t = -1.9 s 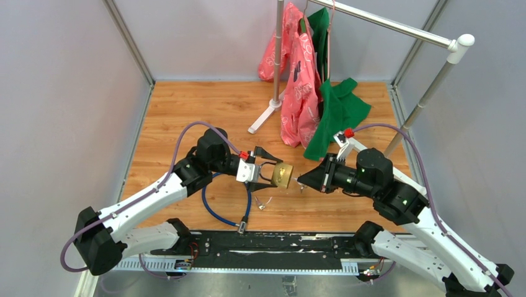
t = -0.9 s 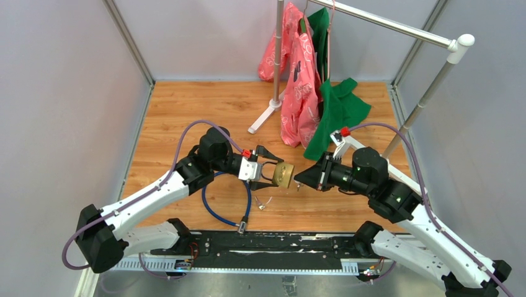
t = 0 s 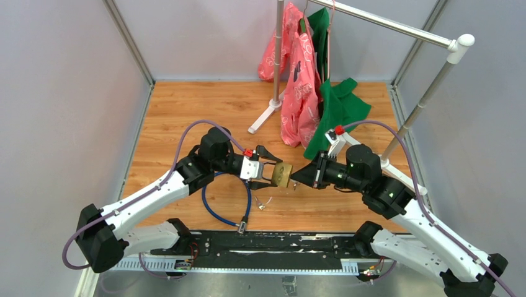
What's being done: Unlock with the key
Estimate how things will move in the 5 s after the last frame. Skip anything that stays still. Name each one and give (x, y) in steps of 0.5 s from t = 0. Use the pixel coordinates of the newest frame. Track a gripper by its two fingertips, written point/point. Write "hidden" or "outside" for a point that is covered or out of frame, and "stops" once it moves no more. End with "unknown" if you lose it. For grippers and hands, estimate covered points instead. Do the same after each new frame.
brass padlock: (279, 174) (278, 173) (276, 173) (275, 173) (273, 173) (272, 172) (272, 172) (271, 171) (271, 171) (271, 167) (272, 165)
silver padlock keys: (294, 181) (293, 181) (292, 180) (290, 180) (288, 180) (286, 179) (285, 178) (284, 178) (285, 178) (285, 170) (286, 167)
robot's left gripper: (282, 164)/(278, 185) (281, 163)/(277, 185) (279, 165)/(276, 186) (277, 163)/(275, 184) (275, 162)/(273, 183) (274, 162)/(273, 183) (272, 160)/(271, 181) (271, 159)/(270, 180) (271, 159)/(271, 180) (271, 156)/(271, 177) (271, 153)/(272, 174)
robot's right gripper: (291, 176)/(291, 176) (291, 175)/(291, 175) (289, 177)/(289, 177) (288, 175)/(288, 175) (286, 174)/(286, 174) (285, 174)/(285, 174) (283, 174)/(283, 174) (284, 174)/(284, 174) (284, 173)/(284, 173) (283, 169)/(291, 183) (287, 178)/(301, 174)

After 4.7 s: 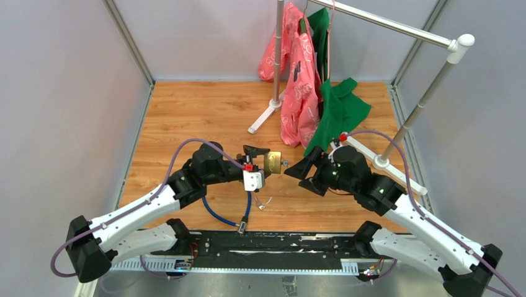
brass padlock: (270, 162) (272, 166) (273, 171) (273, 172) (273, 173) (281, 176) (286, 179) (284, 183) (282, 187) (278, 186) (274, 184)
silver padlock keys: (284, 163) (286, 168) hidden (288, 181) (290, 181) hidden hidden (302, 190) hidden (294, 192) (291, 191)
robot's left gripper: (270, 152)/(271, 173) (272, 157)/(273, 178) (275, 160)/(274, 182) (274, 161)/(273, 182) (274, 160)/(273, 182) (262, 145)/(265, 177) (249, 157)/(250, 189) (244, 163)/(247, 194) (254, 171)/(252, 201) (266, 178)/(265, 194) (260, 167)/(261, 175)
robot's right gripper: (286, 171)/(299, 183) (283, 174)/(296, 167) (273, 173)/(282, 165) (272, 171)/(274, 169) (273, 170)/(275, 169) (283, 174)/(285, 173) (289, 177)/(290, 175) (287, 182)/(289, 180) (286, 185)/(287, 183) (279, 185)/(279, 183) (274, 181)/(274, 179)

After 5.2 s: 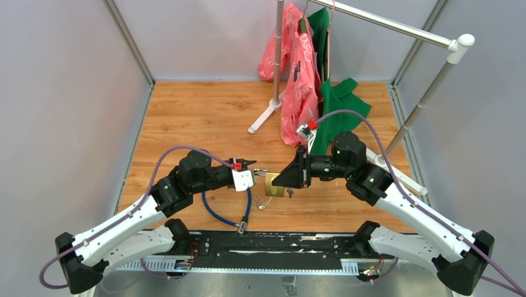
brass padlock: (273, 183) (268, 185) (272, 193) (279, 185) (279, 172) (273, 162) (267, 161) (262, 162) (256, 162) (248, 161) (250, 163)
silver padlock keys: (290, 191) (283, 191) (285, 198) (290, 191) (288, 178) (281, 167) (273, 167) (270, 170) (265, 170) (258, 168) (261, 171)
pink patterned garment: (294, 77) (294, 77) (294, 77) (294, 77) (294, 75) (292, 71) (289, 65) (289, 63) (289, 61) stops
green shirt: (332, 97) (332, 97) (332, 97) (332, 97) (333, 95) (334, 91) (334, 86) stops
robot's left gripper: (256, 162)/(257, 170) (244, 146)/(249, 157) (236, 137)/(245, 155) (225, 146)/(239, 168) (216, 153)/(235, 175) (214, 160)/(234, 179) (211, 162)/(232, 179) stops
robot's right gripper: (272, 182)/(273, 180) (268, 185)/(270, 185) (272, 192)/(273, 192) (278, 183)/(280, 183) (280, 170)/(282, 170) (272, 156)/(275, 156) (265, 158)/(268, 158) (261, 161)/(264, 161) (255, 162)/(257, 162) (246, 160)/(248, 160) (248, 164)/(257, 164)

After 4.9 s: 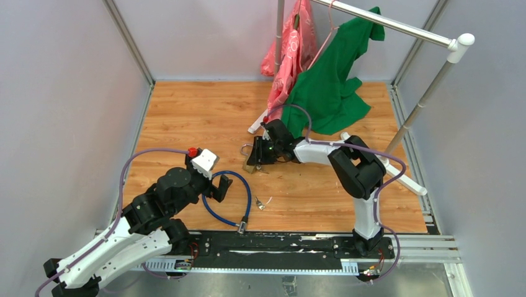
blue cable lock: (227, 200) (227, 200) (227, 200) (227, 200) (227, 200) (227, 200) (227, 200) (223, 198) (213, 190) stops
pink patterned garment: (289, 57) (292, 62) (292, 70) (292, 76) stops
green shirt: (330, 83) (330, 87) (329, 93) (329, 97) (329, 99) stops
robot's left gripper: (210, 164)/(232, 179) (210, 163)/(232, 178) (209, 163)/(232, 178) (209, 162)/(233, 173) (224, 181)/(244, 185) (235, 194)/(251, 197) (244, 201)/(253, 202) (243, 197)/(247, 197) (227, 185)/(232, 184) (215, 182)/(234, 179) (199, 171)/(221, 166)
robot's right gripper: (247, 163)/(254, 164) (252, 164)/(266, 163) (263, 169)/(277, 166) (278, 181)/(292, 176) (286, 189)/(300, 184) (290, 192)/(304, 187) (290, 193)/(304, 189) (290, 195)/(304, 190) (288, 196)/(300, 190) (267, 207)/(278, 197) (254, 204)/(263, 197)

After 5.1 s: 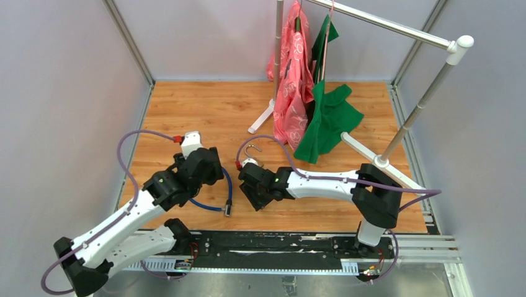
small keys on a ring: hidden hidden hidden hidden hidden hidden hidden hidden hidden (260, 202) (272, 192)
robot's left gripper: (196, 169)/(218, 165) (177, 158)/(205, 157) (176, 164)/(204, 165) (176, 164)/(204, 164) (176, 164)/(204, 164) (176, 164)/(204, 164) (176, 164)/(204, 164) (176, 164)/(204, 164) (177, 164)/(204, 164) (180, 163)/(206, 165) (209, 162)/(229, 172)
robot's right gripper: (254, 205)/(263, 198) (254, 207)/(263, 200) (254, 208)/(264, 201) (256, 208)/(264, 202) (255, 207)/(262, 203) (257, 206)/(260, 204) (257, 206)/(259, 204) (260, 205)/(260, 205) (261, 204)/(261, 204) (260, 202)/(260, 202) (271, 186)/(271, 186)

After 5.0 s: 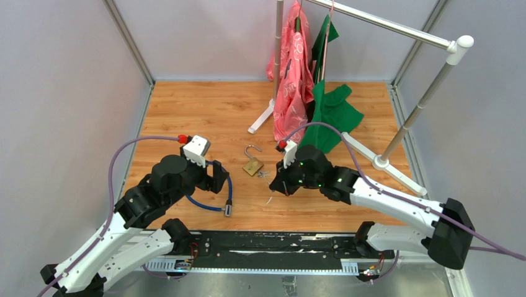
small keys on a ring: (272, 192) (268, 192) (266, 199) (266, 202) (266, 203) (257, 188) (236, 170) (244, 167) (250, 162) (253, 157) (251, 153)
robot's left gripper: (208, 162)/(228, 172) (242, 171)/(249, 189) (253, 185)/(252, 200) (260, 189)/(258, 200) (264, 198)/(264, 198) (257, 181)/(257, 181) (233, 162)/(233, 162) (245, 161)/(245, 161) (250, 154)/(250, 154) (251, 149)/(251, 149) (247, 146)/(247, 146)
robot's right gripper: (270, 186)/(270, 186) (270, 193)/(270, 193) (269, 201)/(269, 201) (269, 203)/(269, 203) (269, 204)/(269, 204) (266, 193)/(268, 180) (270, 176)/(278, 163) (259, 174)/(263, 160) (255, 166)/(258, 151) (251, 158)/(252, 148) (251, 156)/(250, 151)

